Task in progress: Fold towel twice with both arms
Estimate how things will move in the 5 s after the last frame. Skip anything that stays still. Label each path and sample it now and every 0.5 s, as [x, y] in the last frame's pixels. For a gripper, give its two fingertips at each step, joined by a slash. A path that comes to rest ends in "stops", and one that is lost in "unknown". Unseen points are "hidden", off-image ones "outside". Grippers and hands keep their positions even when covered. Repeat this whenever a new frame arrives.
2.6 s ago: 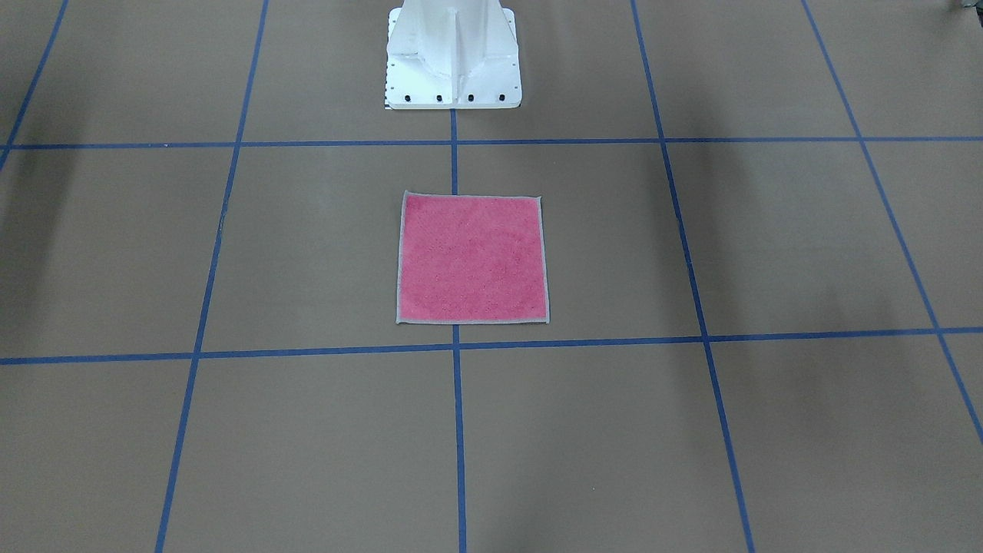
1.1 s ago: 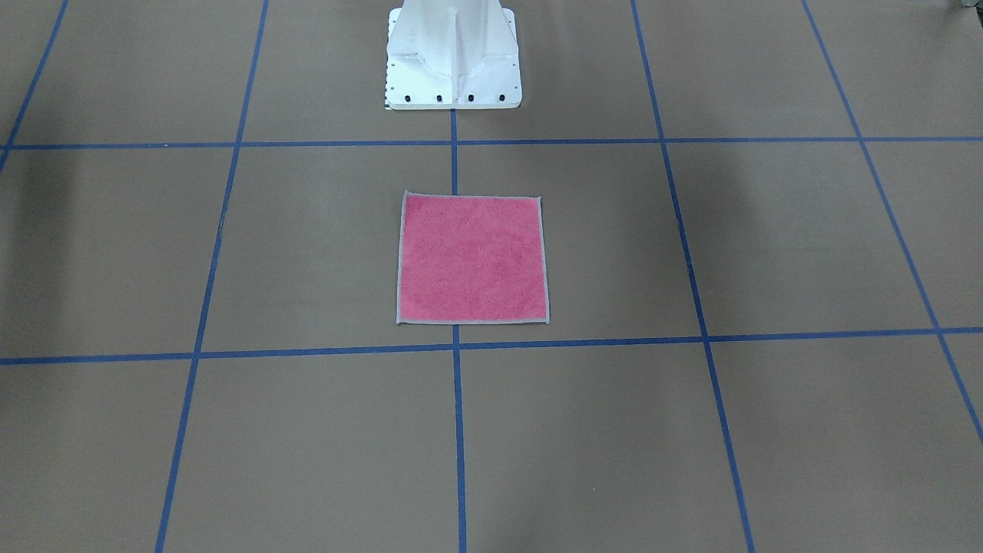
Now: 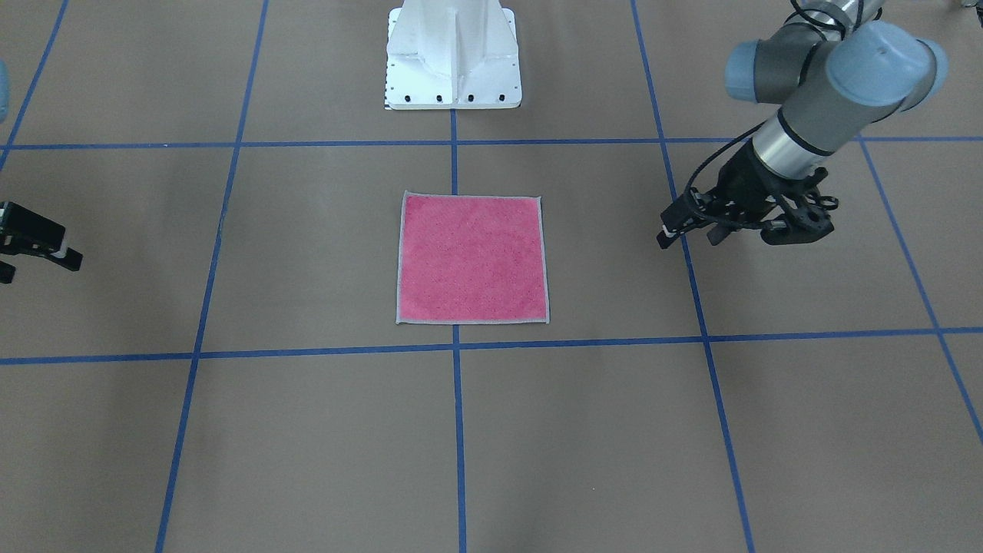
robot's left gripper: [710, 243]/[664, 245] [622, 215]/[582, 220] [558, 195]/[518, 200] [544, 200]/[506, 205] [543, 202]/[507, 207] [541, 203]/[508, 208] [529, 206]/[516, 208] [517, 204]/[517, 204] [508, 202]/[507, 202] stops
robot's right gripper: [78, 264]/[16, 276] [197, 251]/[144, 258] [254, 238]/[202, 244] [282, 233]/[231, 240] [290, 232]/[239, 239] [292, 232]/[241, 239] [292, 232]/[241, 239] [310, 227]/[260, 231] [389, 210]/[340, 210] [421, 194]/[374, 194] [424, 197]/[380, 195]

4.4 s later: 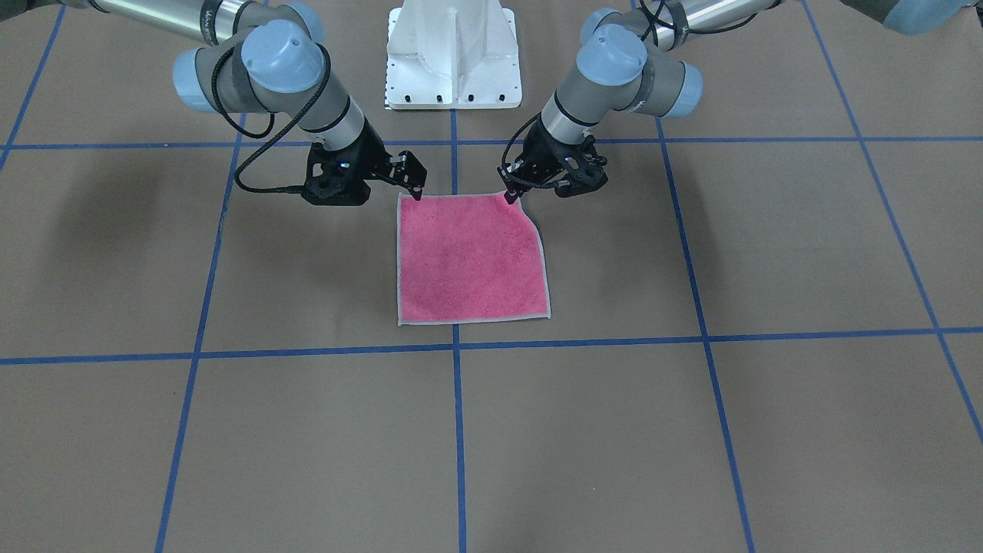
pink and grey towel: [472, 258] [472, 258] [472, 258] [472, 258] [472, 258] [472, 261] [472, 267] [472, 276] [474, 286] stops
robot's left gripper: [507, 202]/[507, 202] [508, 203]/[508, 203] [509, 203]/[509, 203] [510, 203]/[510, 204] [509, 203]/[509, 203] [513, 209]/[513, 209] [514, 225]/[514, 225] [517, 242]/[517, 242] [537, 266]/[537, 266] [531, 276]/[531, 276] [534, 283]/[533, 284]
robot's right gripper: [419, 196]/[371, 196] [423, 196]/[378, 194] [425, 201]/[383, 198] [418, 204]/[392, 201] [406, 202]/[406, 202] [405, 209]/[404, 209] [408, 225]/[407, 225] [402, 244]/[402, 244] [415, 270]/[414, 270] [408, 283]/[407, 282] [411, 285]/[411, 285]

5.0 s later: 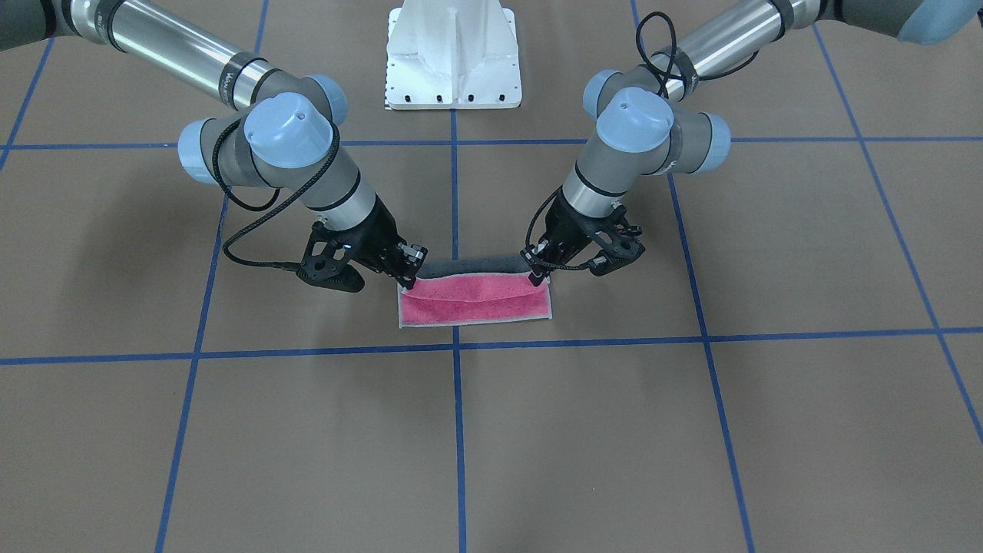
robot's left gripper: [533, 283]/[533, 283] [537, 289]/[536, 289] [538, 291]/[538, 291] [542, 290]/[534, 293] [557, 283]/[523, 298] [548, 286]/[510, 303] [536, 288]/[497, 307] [516, 295]/[476, 313] [491, 309]/[449, 328] [485, 318]/[443, 336] [497, 336]/[454, 355]
robot's right gripper: [411, 285]/[411, 285] [408, 289]/[408, 289] [406, 291]/[406, 290] [414, 292]/[404, 290] [422, 298]/[378, 290] [389, 312]/[341, 303] [349, 324]/[300, 315] [325, 330]/[277, 321] [310, 335]/[261, 325] [305, 335]/[257, 325] [334, 315]/[288, 303]

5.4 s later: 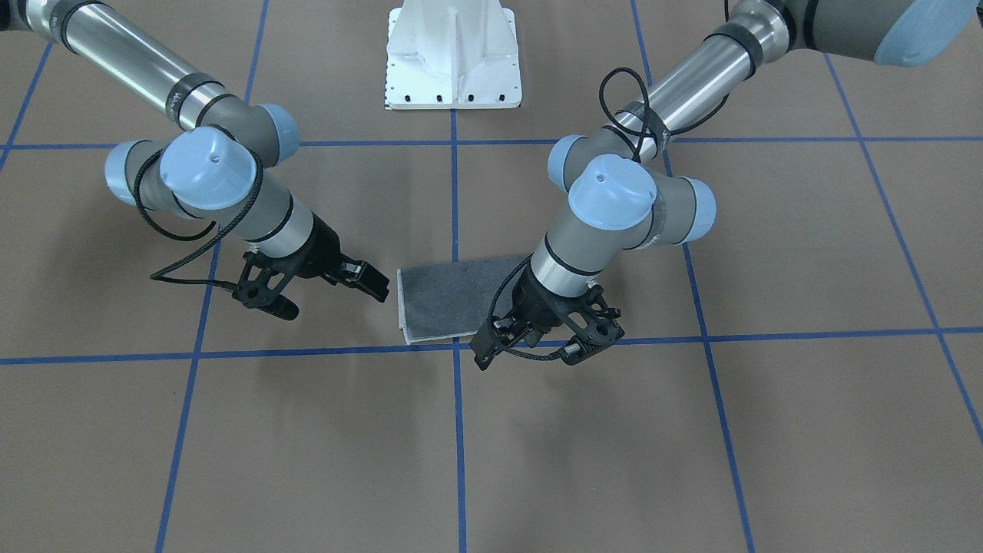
pink and grey towel: [476, 298] [476, 298] [476, 298] [476, 298] [476, 298] [471, 289] [468, 259] [480, 221] [491, 218] [503, 215] [504, 216]
robot's left gripper: [525, 346]/[480, 365] [563, 344]/[521, 363] [568, 344]/[525, 364] [568, 344]/[526, 364] [569, 344]/[526, 364] [568, 344]/[526, 364] [574, 345]/[532, 365] [590, 344]/[550, 363] [595, 343]/[556, 361] stops
robot's right gripper: [382, 297]/[338, 282] [421, 290]/[378, 273] [433, 284]/[390, 266] [427, 286]/[386, 269] [419, 285]/[398, 276] [410, 273]/[409, 273] [420, 219]/[419, 219] [476, 159]/[475, 159] [512, 162]/[511, 162] [523, 161]/[522, 161] [546, 151]/[511, 151]

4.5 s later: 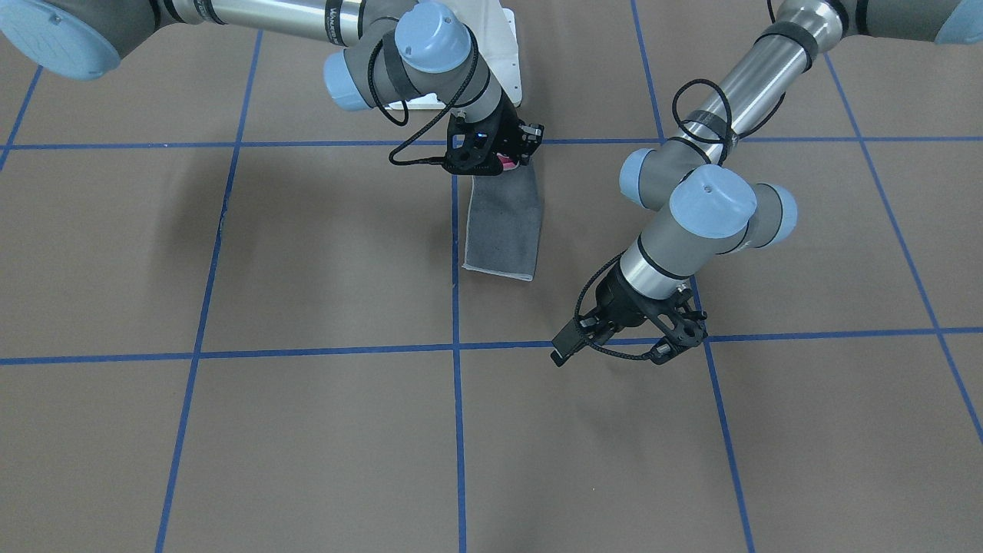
robot's left gripper: [595, 343]/[557, 362] [599, 346]/[560, 365] [631, 345]/[594, 365] [652, 283]/[617, 295] [603, 199]/[569, 205] [561, 156]/[525, 162] [552, 156]/[518, 162] [547, 160]/[521, 164] [544, 160]/[521, 164] [526, 160]/[522, 161] [499, 142]/[498, 142]
robot's right gripper: [525, 160]/[522, 160] [547, 150]/[510, 151] [487, 177]/[438, 176] [415, 233]/[365, 233] [385, 263]/[335, 261] [378, 266]/[328, 264] stops

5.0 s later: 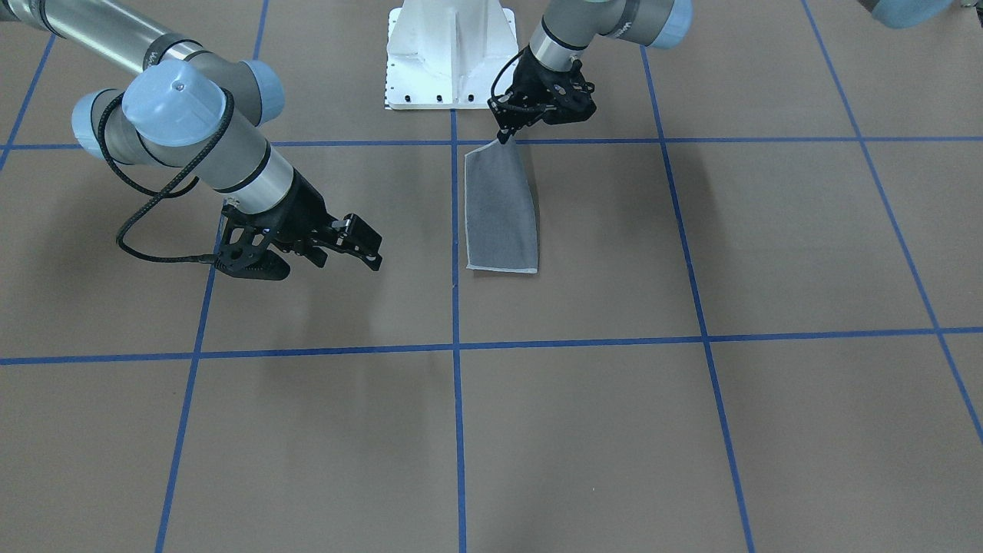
pink and grey towel: [501, 209] [503, 222] [505, 235] [507, 244] [510, 254] [520, 264] [527, 270] stops
robot's left gripper: [501, 143]/[501, 143] [494, 160]/[493, 160] [496, 215]/[496, 215] [505, 252]/[505, 252] [519, 267]/[518, 267] [533, 277]/[532, 278] [554, 290]/[546, 295] [583, 283]/[549, 306] [558, 265]/[523, 289] [541, 256]/[506, 280] [547, 273]/[513, 296]

